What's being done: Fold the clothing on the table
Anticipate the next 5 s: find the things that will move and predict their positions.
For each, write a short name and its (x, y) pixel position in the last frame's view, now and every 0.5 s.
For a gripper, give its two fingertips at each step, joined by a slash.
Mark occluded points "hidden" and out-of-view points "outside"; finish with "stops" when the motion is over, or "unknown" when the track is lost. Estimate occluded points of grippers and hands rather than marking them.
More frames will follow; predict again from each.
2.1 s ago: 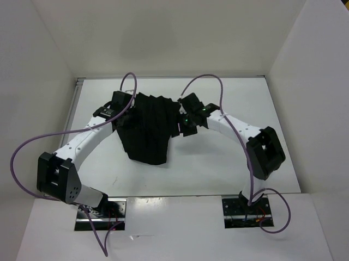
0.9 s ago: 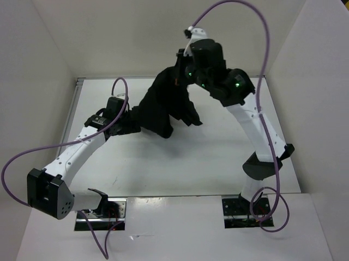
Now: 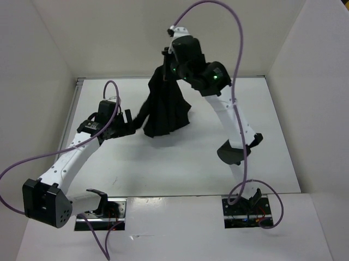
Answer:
black pleated skirt: (165, 106) (164, 127) (171, 134) (176, 139) (176, 138) (177, 138) (182, 129) (189, 108) (188, 122) (183, 128) (178, 99)
robot's left gripper: (119, 133)/(134, 130) (121, 137)/(136, 134) (131, 140)/(140, 137) (135, 138)/(145, 136) (138, 135)/(142, 134) (144, 134)/(145, 133) (146, 127)/(146, 127) (141, 58)/(141, 58) (130, 79)/(130, 79) (134, 92)/(134, 92) (137, 65)/(137, 65)
robot's right gripper: (162, 70)/(162, 70) (187, 147)/(187, 147) (196, 162)/(196, 162) (197, 163)/(197, 163) (196, 163)/(196, 163) (197, 159)/(197, 159) (199, 140)/(199, 140) (212, 72)/(212, 72) (227, 89)/(227, 89) (217, 99)/(217, 99) (213, 71)/(213, 71)

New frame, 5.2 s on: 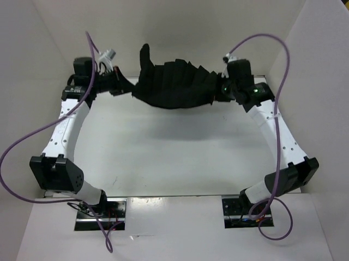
black pleated skirt: (176, 86) (180, 108) (184, 130) (184, 136) (181, 136) (180, 135) (188, 127) (168, 129) (165, 137) (163, 135) (162, 132)
robot's left gripper: (138, 88)/(138, 88) (136, 137)/(136, 137) (136, 136)/(136, 136) (129, 136)/(129, 136) (129, 145)/(129, 145) (135, 130)/(135, 130) (144, 111)/(144, 111) (125, 128)/(125, 128) (124, 143)/(124, 143) (127, 130)/(127, 130) (128, 118)/(135, 113)
robot's right gripper: (212, 96)/(212, 96) (207, 160)/(207, 160) (209, 161)/(209, 161) (207, 161)/(207, 161) (208, 164)/(208, 164) (208, 159)/(208, 159) (205, 157)/(205, 157) (203, 146)/(203, 146) (206, 151)/(206, 151) (198, 139)/(198, 139) (191, 108)/(199, 110)

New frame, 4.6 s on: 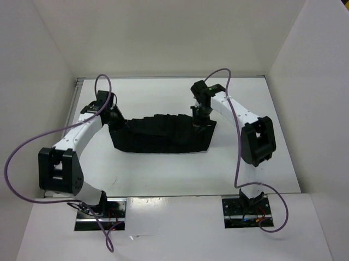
black pleated skirt: (162, 134) (161, 131) (161, 131) (161, 131) (163, 129) (165, 127) (167, 125) (168, 127) (169, 129) (171, 130) (174, 131)
robot's left gripper: (128, 127)/(128, 127) (127, 113)/(134, 108) (134, 112)/(134, 112) (137, 135)/(137, 135) (139, 134)/(139, 134) (145, 122)/(145, 122) (145, 125)/(145, 125) (145, 126)/(145, 126) (154, 128)/(157, 127) (169, 105)/(169, 105) (181, 122)/(181, 122)
robot's right gripper: (196, 134)/(196, 134) (194, 103)/(201, 105) (196, 111)/(200, 112) (186, 128)/(192, 129) (193, 127)/(200, 128) (206, 121)/(219, 125) (204, 130)/(215, 135) (200, 125)/(205, 128) (205, 133)/(205, 133) (211, 136)/(211, 136) (213, 133)/(213, 133)

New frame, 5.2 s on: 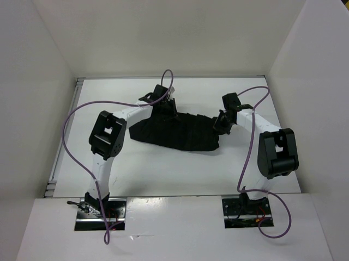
black pleated skirt: (176, 132) (180, 132) (183, 132) (179, 132) (177, 132) (176, 130) (174, 129) (171, 128) (171, 129) stops
robot's left gripper: (181, 121)/(181, 121) (181, 126)/(181, 126) (187, 129)/(187, 129) (167, 107)/(167, 106) (139, 141)/(139, 141) (152, 135)/(152, 135) (154, 135)/(154, 135) (135, 115)/(135, 115) (166, 126)/(166, 126) (160, 146)/(160, 146) (148, 116)/(155, 115)
robot's right gripper: (213, 134)/(213, 134) (216, 129)/(216, 129) (209, 119)/(209, 119) (201, 119)/(201, 119) (196, 118)/(196, 118) (181, 118)/(181, 118) (155, 125)/(160, 126) (151, 104)/(161, 105) (174, 104)/(183, 107) (176, 114)/(184, 117) (183, 114)/(192, 117)

